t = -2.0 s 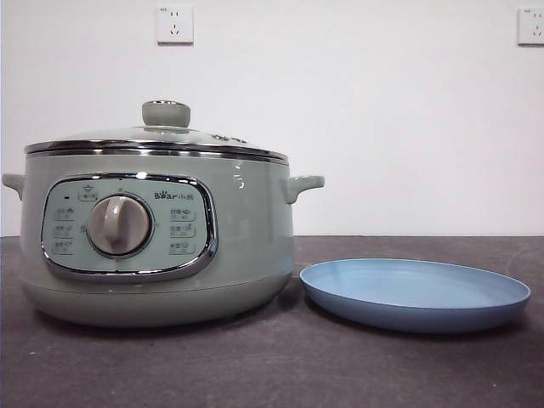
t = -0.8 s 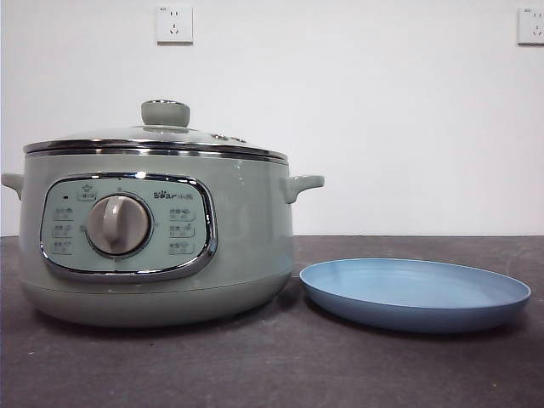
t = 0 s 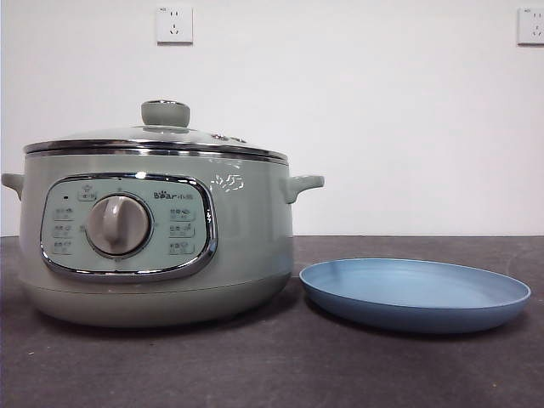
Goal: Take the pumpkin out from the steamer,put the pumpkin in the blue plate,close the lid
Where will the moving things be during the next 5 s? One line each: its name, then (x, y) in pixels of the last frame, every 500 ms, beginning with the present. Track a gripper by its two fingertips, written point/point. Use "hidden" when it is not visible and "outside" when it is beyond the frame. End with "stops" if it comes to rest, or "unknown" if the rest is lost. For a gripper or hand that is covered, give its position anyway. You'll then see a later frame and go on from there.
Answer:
glass steamer lid: (158, 137) (158, 137) (158, 137) (158, 137) (158, 137) (158, 137) (158, 137) (159, 129) (132, 50) hidden hidden
left gripper: outside outside outside (94, 19)/(128, 0) (128, 78)/(173, 56) (143, 125)/(198, 112) (150, 124)/(184, 119) (151, 117)/(184, 112) (122, 31)/(153, 25) outside outside
right gripper: outside outside (502, 0)/(531, 12) (504, 0)/(533, 15) (505, 0)/(535, 17) (507, 0)/(536, 25) (506, 0)/(536, 28) (503, 0)/(533, 29) (465, 0)/(499, 48) (316, 5)/(370, 64) (158, 91)/(233, 119)

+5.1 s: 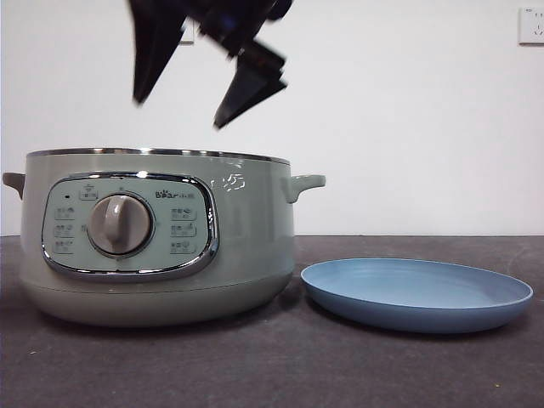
glass steamer lid: hidden hidden hidden hidden (110, 1) (110, 1) (90, 3) (113, 53) (163, 122) (161, 138) (161, 138)
orange toy pumpkin: hidden hidden hidden (408, 105) (420, 214) (409, 264) (409, 271) stops
left gripper: outside outside outside outside outside outside outside (110, 34)/(150, 34) (160, 97)/(196, 101) (152, 124)/(189, 120) (120, 111)/(171, 113)
right gripper: (139, 103)/(217, 127) (132, 222)/(200, 233) (203, 170)/(260, 163) (370, 101)/(443, 84) (380, 209)/(456, 197) (368, 261)/(444, 248) (368, 205)/(441, 206) (385, 93)/(457, 108) (402, 27)/(474, 49) (412, 30)/(486, 48) (417, 31)/(490, 49)

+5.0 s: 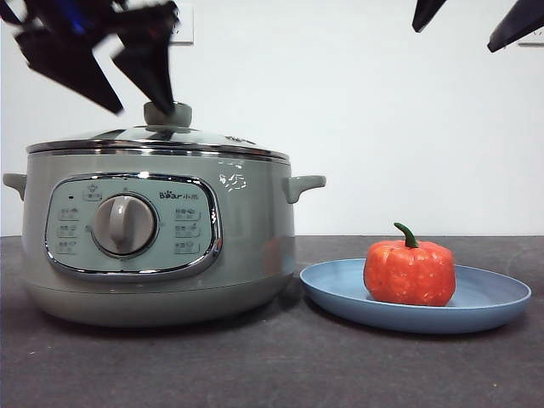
right gripper: (417, 31)/(490, 49) outside (468, 0)/(513, 30) (468, 0)/(513, 31) (468, 0)/(513, 31) (468, 0)/(513, 31) (468, 0)/(513, 31) (468, 0)/(513, 31) (493, 0)/(534, 29) outside outside

